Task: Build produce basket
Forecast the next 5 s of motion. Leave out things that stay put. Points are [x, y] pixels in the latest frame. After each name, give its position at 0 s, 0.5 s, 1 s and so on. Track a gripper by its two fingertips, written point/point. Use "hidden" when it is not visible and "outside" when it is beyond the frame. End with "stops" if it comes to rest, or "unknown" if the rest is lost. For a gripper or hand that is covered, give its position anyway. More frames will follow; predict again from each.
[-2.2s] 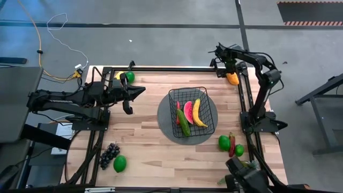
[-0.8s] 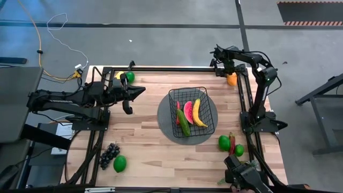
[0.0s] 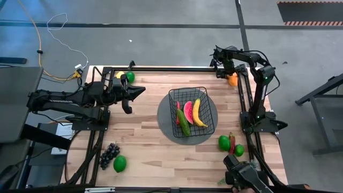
orange mango: [233, 79] [233, 79] [233, 79] [232, 74] [217, 79] [203, 87] [197, 91] [196, 92] [191, 97] [192, 105] [193, 105]
robot's right gripper: [228, 80]/[238, 78] [229, 80]/[238, 77] [230, 80]/[238, 78] [228, 75]/[236, 73] [214, 75]/[222, 72] [202, 91]/[202, 86] [198, 96]/[198, 87] [198, 96]/[198, 87] [190, 102]/[193, 95] [188, 108]/[195, 105] [189, 102]/[197, 102]

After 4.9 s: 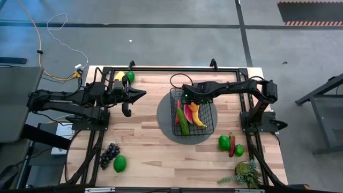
robot's right gripper: [189, 102]/[197, 102] [189, 103]/[197, 102] [186, 102]/[197, 101] [188, 100]/[199, 93] [195, 98]/[205, 92] [194, 85]/[202, 76] [191, 94]/[194, 83] [192, 94]/[193, 87] [194, 97]/[194, 96] [196, 97]/[196, 97] [197, 98]/[197, 98]

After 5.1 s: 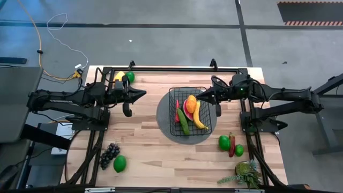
green lime: [129, 77] [129, 77] [129, 77] [129, 77] [129, 77] [130, 78] [130, 78] [131, 78] [132, 79] [137, 72] [148, 56]
robot's left gripper: [147, 92]/[147, 93] [145, 84]/[146, 90] [143, 79]/[147, 89] [135, 60]/[144, 66] [125, 68]/[135, 69] [126, 72]/[135, 74] [126, 75]/[136, 77] [128, 77]/[138, 79] [129, 78]/[138, 80] [132, 76]/[140, 77] [145, 54]/[151, 58]

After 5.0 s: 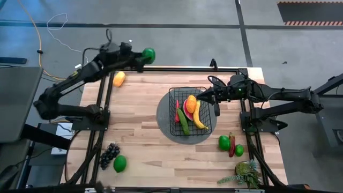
green lime: [148, 56] [152, 79] [152, 86] [155, 92] [164, 93] [173, 94] [179, 96] [182, 99] stops
robot's left gripper: [145, 54]/[151, 58] [150, 76]/[152, 83] [152, 86]/[152, 96] [152, 88]/[152, 98] [152, 87]/[153, 96] [168, 88]/[171, 98] [182, 94]/[186, 102] [180, 94]/[182, 103] [180, 95]/[181, 105] [180, 93]/[182, 105] [177, 75]/[182, 87]

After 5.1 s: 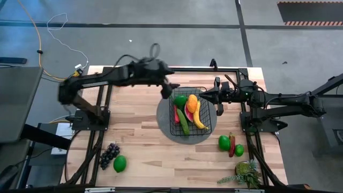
robot's left gripper: [175, 74]/[179, 86] [154, 83]/[156, 93] [149, 86]/[150, 98] [150, 87]/[150, 99] [150, 86]/[150, 98] [143, 74]/[150, 81] [121, 72]/[132, 76] [120, 74]/[130, 78] [119, 75]/[129, 78] [119, 77]/[130, 76] [118, 80]/[119, 79]

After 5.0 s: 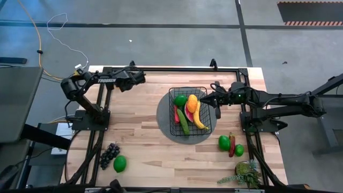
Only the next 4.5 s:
yellow-orange mango: hidden [118, 79] [118, 79] [120, 80] [125, 81] [130, 84] [127, 85] [125, 86] stops
robot's left gripper: [118, 80]/[119, 79] [117, 74]/[117, 74] [116, 74]/[116, 74] [120, 79]/[120, 79] [129, 83]/[129, 83] [133, 73]/[133, 73] [131, 71]/[131, 71] [123, 74]/[127, 73] [117, 73]/[125, 72] [116, 83]/[125, 81]

